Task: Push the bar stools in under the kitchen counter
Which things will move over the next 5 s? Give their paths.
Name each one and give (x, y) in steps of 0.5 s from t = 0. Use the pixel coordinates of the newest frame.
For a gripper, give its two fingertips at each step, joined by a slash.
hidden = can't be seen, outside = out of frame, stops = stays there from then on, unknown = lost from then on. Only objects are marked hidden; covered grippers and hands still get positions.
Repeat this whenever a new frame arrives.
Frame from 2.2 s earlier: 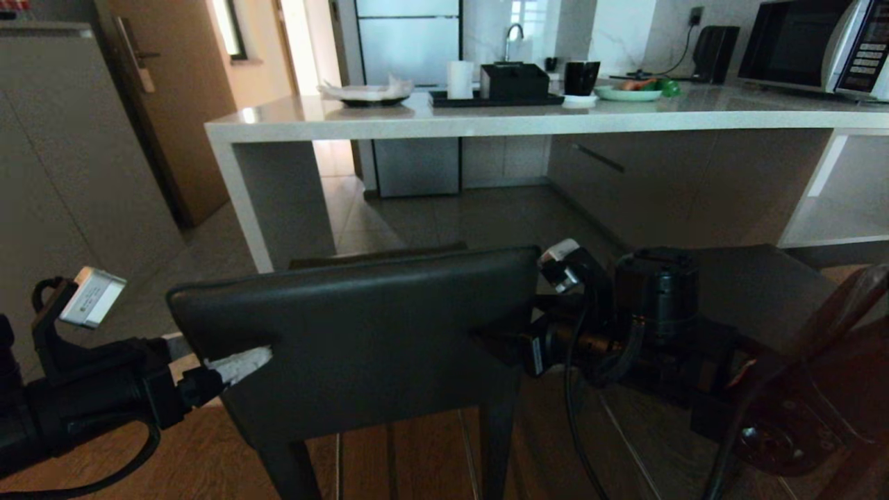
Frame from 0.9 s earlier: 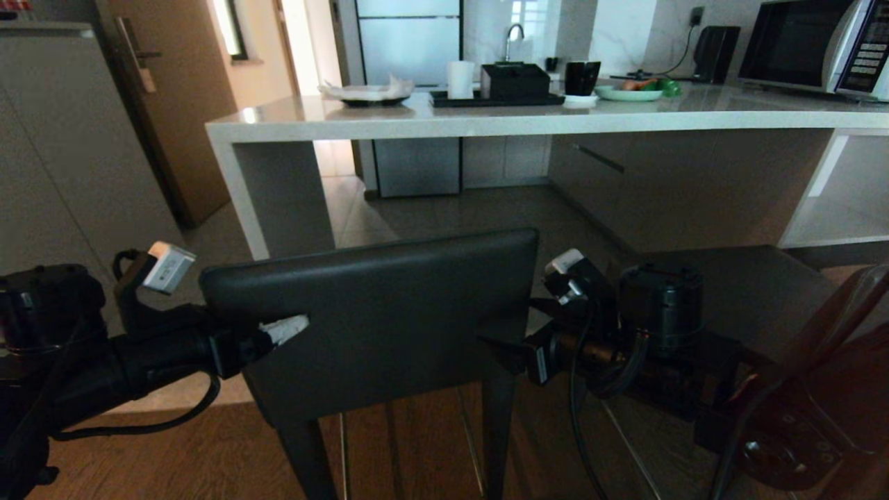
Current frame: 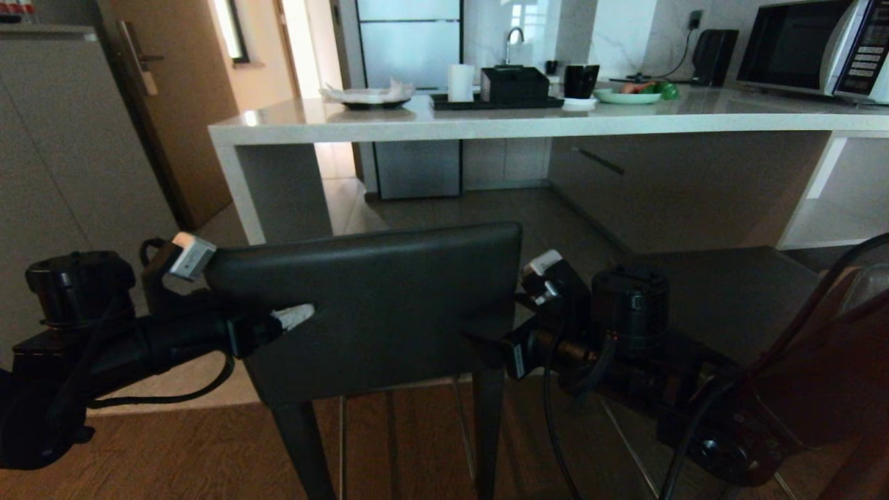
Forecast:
black leather bar stool: (375, 333) (396, 327) (397, 325) (397, 325) (397, 325) (399, 323) (410, 314) (414, 313) (418, 311) (421, 308) (425, 305)
robot's left gripper: (276, 284)/(318, 303) (287, 282)/(328, 301) (282, 296)/(324, 315) (266, 299)/(311, 317) (273, 301)/(317, 320) (286, 305)/(330, 324) (282, 300)/(330, 313) (287, 309)/(336, 324) (272, 314)/(325, 325) (282, 278)/(334, 289) (280, 291)/(332, 302)
robot's right gripper: (446, 335)/(499, 296) (441, 338)/(493, 298) (454, 332)/(507, 295) (509, 291)/(560, 265) (515, 271)/(564, 249) (498, 281)/(546, 258) (493, 279)/(540, 257) (494, 279)/(539, 257) (510, 270)/(547, 247) (517, 256)/(551, 232) (514, 252)/(548, 228)

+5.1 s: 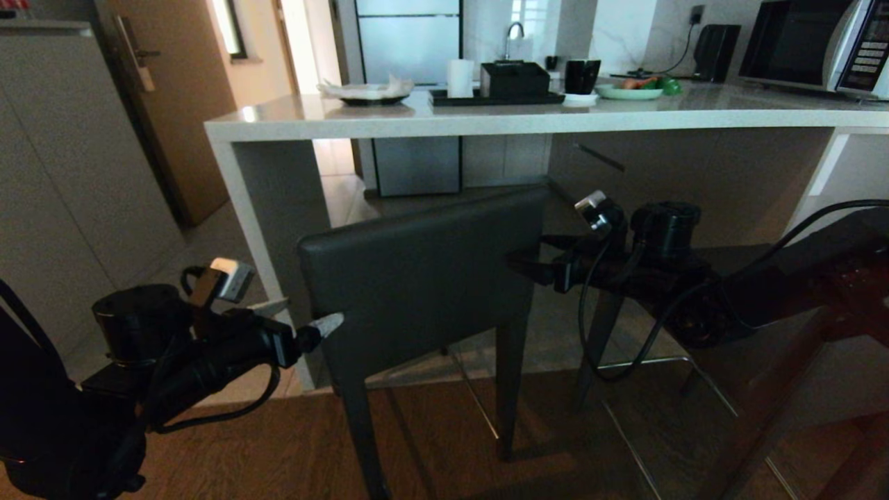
black leather bar stool: (425, 304) (425, 304) (416, 309) (403, 315) (399, 319) (408, 316) (416, 309) (415, 313) (414, 318) (415, 315) (427, 318)
robot's left gripper: (279, 292)/(331, 303) (281, 302)/(333, 314) (287, 296)/(339, 310) (284, 292)/(335, 302) (281, 289)/(333, 297) (280, 287)/(332, 296) (306, 288)/(357, 301) (272, 280)/(324, 288) (286, 265)/(331, 277) (302, 262)/(343, 275) (320, 268)/(358, 286)
robot's right gripper: (516, 251)/(549, 227) (531, 251)/(562, 229) (498, 242)/(528, 218) (481, 293)/(509, 255) (473, 312)/(500, 267) (501, 282)/(531, 248) (516, 266)/(549, 238) (512, 288)/(544, 255) (514, 305)/(547, 268) (512, 308)/(546, 269) (520, 306)/(554, 270)

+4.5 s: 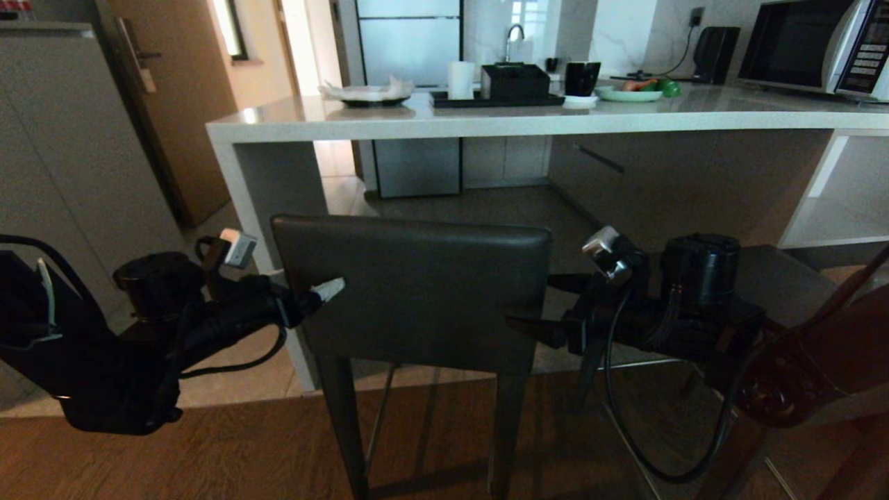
black leather bar stool: (415, 315) (428, 318) (438, 315) (449, 311) (454, 310) (454, 310) (452, 309) (445, 307) (435, 305) stops
robot's left gripper: (303, 263)/(344, 276) (322, 268)/(359, 286) (336, 274)/(373, 296) (357, 290)/(394, 318) (351, 285)/(390, 309) (342, 292)/(386, 313) (339, 278)/(386, 295) (352, 268)/(399, 283) (354, 269)/(402, 284) (351, 264)/(400, 279) (348, 262)/(397, 275)
robot's right gripper: (512, 308)/(545, 269) (521, 306)/(556, 270) (532, 293)/(566, 263) (530, 282)/(567, 254) (533, 279)/(570, 252) (549, 261)/(582, 236) (530, 260)/(557, 231) (524, 285)/(548, 250) (514, 292)/(537, 254) (527, 265)/(559, 238) (528, 262)/(562, 239)

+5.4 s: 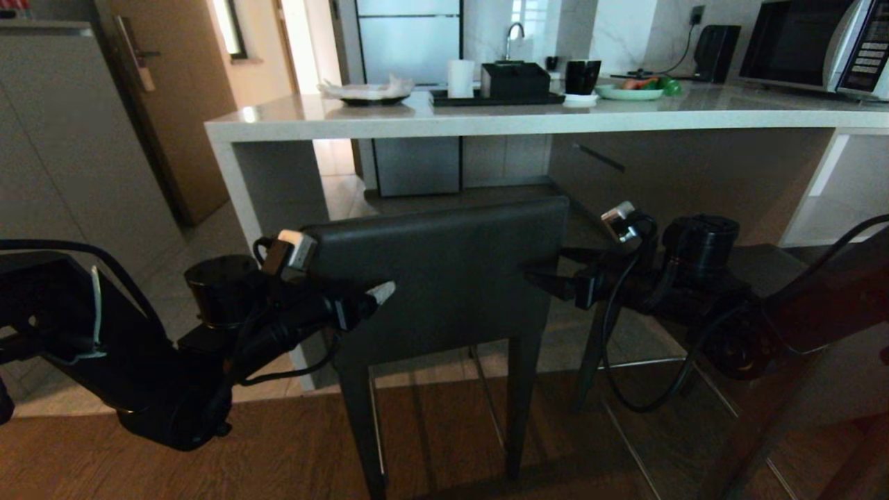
dark brown bar stool: (750, 354) (750, 354) (750, 354) (750, 354) (752, 356) (764, 372) (777, 391) (791, 411) stops
robot's left gripper: (348, 262)/(397, 276) (349, 261)/(399, 275) (352, 260)/(401, 275) (339, 274)/(392, 286) (337, 268)/(390, 280) (338, 267)/(390, 278) (338, 267)/(391, 279) (337, 266)/(390, 277) (334, 260)/(386, 271) (328, 257)/(379, 266) (322, 270)/(374, 279)
robot's right gripper: (529, 265)/(563, 242) (529, 264)/(563, 241) (530, 267)/(564, 244) (531, 270)/(566, 248) (531, 268)/(565, 245) (530, 268)/(565, 246) (530, 270)/(564, 247) (528, 270)/(562, 247) (522, 272)/(557, 248) (502, 281)/(538, 256) (512, 287)/(547, 262)

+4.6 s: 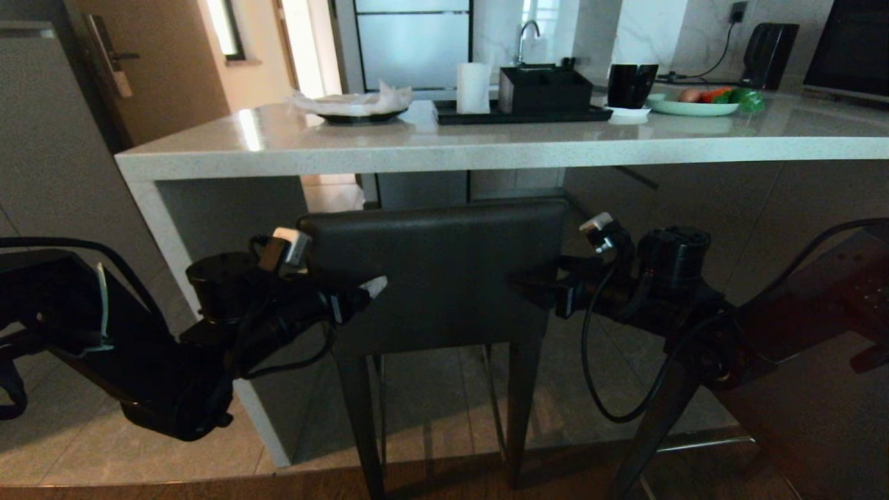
robot's left gripper: (327, 257)/(378, 266) (318, 281)/(371, 290) (302, 283)/(357, 292) (222, 300)/(293, 300) (112, 315)/(207, 317) outside/(69, 360) outside outside outside stops
robot's right gripper: (502, 282)/(537, 256) (519, 286)/(554, 262) (542, 273)/(581, 250) (614, 265)/(681, 254) (757, 278)/(856, 268) outside outside outside outside outside outside

